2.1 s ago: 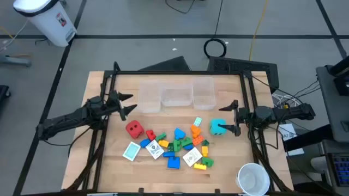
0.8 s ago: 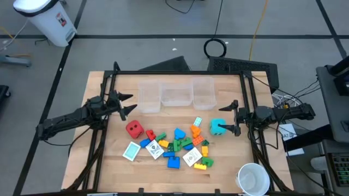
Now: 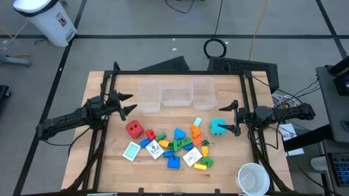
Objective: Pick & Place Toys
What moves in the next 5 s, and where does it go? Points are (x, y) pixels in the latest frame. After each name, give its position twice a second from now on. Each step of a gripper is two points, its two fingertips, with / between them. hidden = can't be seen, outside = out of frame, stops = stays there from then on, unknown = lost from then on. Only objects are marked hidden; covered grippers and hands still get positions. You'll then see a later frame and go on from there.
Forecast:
robot's right gripper: (219, 124)/(218, 110) (219, 124)/(218, 110) (219, 124)/(218, 110) (219, 123)/(219, 109) (221, 120)/(219, 108) (223, 112)/(223, 100) (228, 125)/(222, 110) (211, 133)/(211, 118) (221, 134)/(221, 121) (220, 133)/(220, 120) (219, 131)/(219, 123)

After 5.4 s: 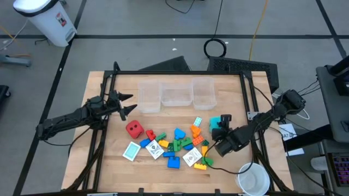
turquoise foam die: (217, 125) (215, 127) (207, 113) (204, 102) (202, 94) (201, 87) (201, 84) (200, 85) (200, 86) stops
robot's right gripper: (220, 128)/(221, 124) (219, 128)/(219, 125) (209, 118)/(210, 114) (203, 91)/(204, 88) (202, 91)/(202, 89) (199, 91)/(199, 87) (200, 88)/(201, 80) (201, 93)/(203, 85) (207, 106)/(208, 99) (206, 105)/(206, 102) (207, 104)/(207, 104)

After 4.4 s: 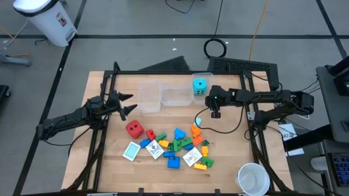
robot's left gripper: (134, 96)/(137, 105) (134, 96)/(137, 105) (134, 96)/(137, 105) (134, 96)/(137, 105) (134, 96)/(137, 105) (133, 94)/(137, 103) (134, 95)/(135, 101) (135, 96)/(134, 101) (146, 110)/(145, 121) (144, 123)/(149, 136) (132, 127)/(140, 137)
robot's right gripper: (206, 105)/(206, 102) (206, 104)/(206, 103) (206, 107)/(206, 107) (205, 107)/(205, 106) (203, 108)/(203, 99) (201, 119)/(200, 109) stops

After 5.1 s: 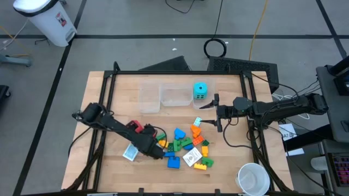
red foam die: (135, 129) (133, 129) (137, 127) (154, 116) (177, 112) (179, 112) (182, 112) (184, 109) (200, 93) (203, 93) (205, 96)
robot's left gripper: (131, 127)/(139, 137) (127, 132)/(131, 137) (129, 129)/(134, 133) (147, 117)/(152, 122) (174, 111)/(176, 118) (176, 109)/(178, 115) (177, 110)/(178, 115) (171, 101)/(175, 117) (169, 93)/(172, 105) (167, 91)/(172, 102) (167, 89)/(171, 100)
robot's right gripper: (200, 120)/(199, 109) (200, 120)/(199, 109) (200, 120)/(199, 109) (201, 119)/(200, 109) (195, 117)/(195, 105) (190, 115)/(188, 100) (187, 115)/(184, 108) (192, 109)/(190, 104) (204, 95)/(205, 92) (207, 95)/(208, 93) (210, 98)/(211, 96)

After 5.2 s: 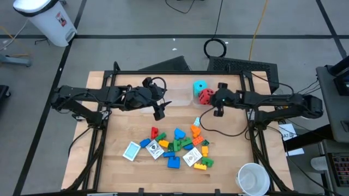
light blue card box: (131, 151) (131, 151) (131, 151) (131, 151) (131, 151) (131, 151) (132, 151) (132, 151) (133, 151) (136, 146) (153, 132)
robot's left gripper: (167, 89)/(172, 100) (167, 89)/(172, 100) (167, 89)/(172, 100) (165, 97)/(168, 108) (160, 115)/(162, 125) (151, 135)/(152, 143) (126, 149)/(133, 154) (127, 146)/(136, 153) (130, 147)/(138, 155) (131, 151)/(132, 153) (155, 131)/(156, 133)
robot's right gripper: (210, 100)/(210, 98) (207, 102)/(208, 96) (203, 102)/(204, 93) (201, 102)/(203, 94) (203, 112)/(203, 104) (203, 116)/(202, 109) stops

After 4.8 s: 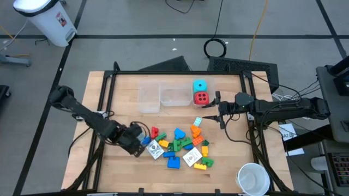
light blue card box: (139, 142) (173, 118) (174, 108) (175, 99) (176, 91) stops
robot's left gripper: (140, 141)/(141, 142) (175, 119)/(176, 121) (183, 108)/(184, 110) (174, 91)/(175, 93) (175, 91)/(176, 94) (174, 86)/(178, 94) (175, 84)/(179, 91) (179, 92)/(182, 101) (167, 102)/(169, 111) (165, 108)/(167, 116) (165, 109)/(167, 117)
robot's right gripper: (202, 116)/(201, 108) (200, 112)/(200, 105) (191, 107)/(192, 100) (192, 104)/(193, 97) (192, 104)/(193, 97) (192, 105)/(193, 98) (192, 105)/(193, 98) (192, 104)/(193, 97) (192, 128)/(191, 120) (192, 165)/(187, 152) (196, 158)/(191, 147)

